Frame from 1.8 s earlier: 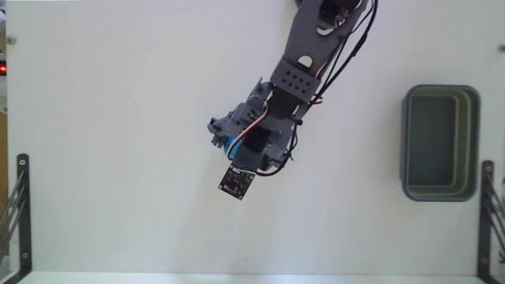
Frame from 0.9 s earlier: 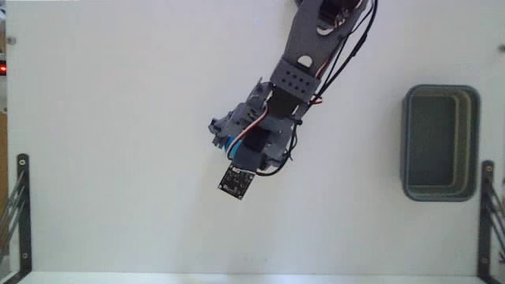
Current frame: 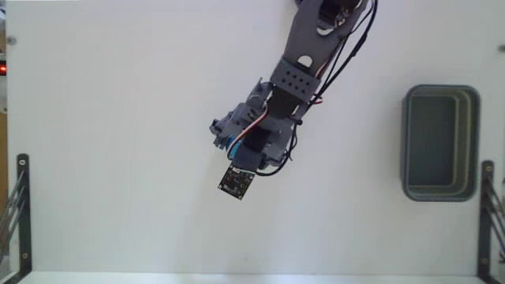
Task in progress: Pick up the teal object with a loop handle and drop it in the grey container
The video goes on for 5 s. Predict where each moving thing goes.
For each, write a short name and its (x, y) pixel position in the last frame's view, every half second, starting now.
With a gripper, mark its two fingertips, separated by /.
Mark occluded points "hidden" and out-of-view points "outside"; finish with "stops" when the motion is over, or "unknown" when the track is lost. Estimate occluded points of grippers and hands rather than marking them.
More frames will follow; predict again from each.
gripper: (245, 164)/(267, 124) (245, 164)/(265, 127) (245, 165)/(263, 130) (245, 165)/(262, 133) (245, 165)/(261, 135) (245, 165)/(261, 136) (246, 163)/(262, 134) (246, 166)/(263, 135) (246, 171)/(264, 138) stops

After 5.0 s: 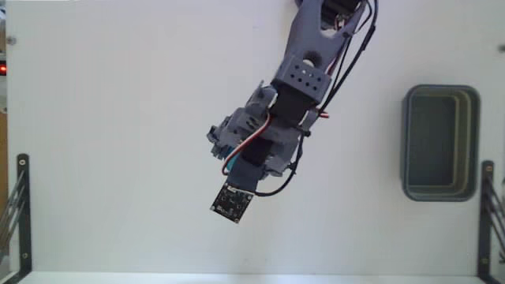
teal object with loop handle: (240, 157) (240, 157) (240, 157) (244, 160) (271, 173) (318, 178) (370, 181) (410, 170) (444, 160) (451, 157) (447, 155)
gripper: (245, 173)/(263, 139) (245, 173)/(263, 139) (245, 173)/(263, 139) (246, 173)/(264, 140) (277, 186)/(289, 149) (329, 197)/(331, 158) (388, 192)/(377, 154) (437, 177)/(416, 141) (468, 162)/(441, 129) (473, 159)/(446, 127) (473, 159)/(446, 127)

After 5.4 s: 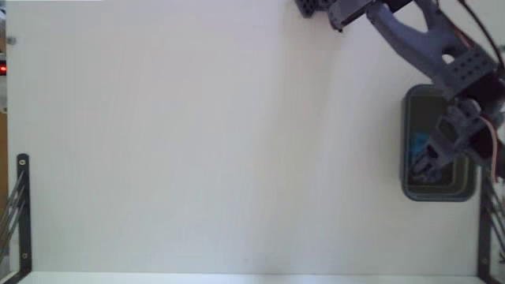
teal object with loop handle: (428, 148) (432, 155) (436, 162) (434, 158) (431, 157) (431, 157) (431, 158) (431, 159) hidden (431, 159) (431, 159)
gripper: (476, 157)/(425, 98) (476, 157)/(425, 98) (476, 157)/(425, 98) (476, 157)/(425, 98) (476, 157)/(425, 98) (476, 157)/(425, 98) (476, 157)/(425, 98) (457, 160)/(412, 97) (425, 157)/(390, 91) (389, 148)/(366, 79) (360, 134)/(350, 66)

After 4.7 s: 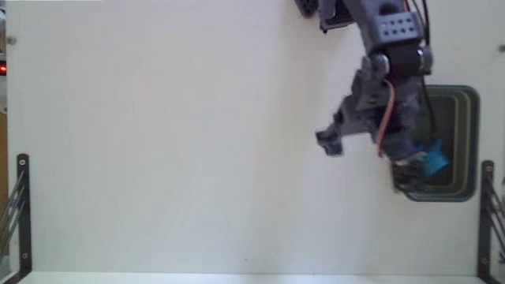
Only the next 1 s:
gripper: (376, 142)/(359, 74) (353, 129)/(346, 63) (346, 123)/(342, 58)

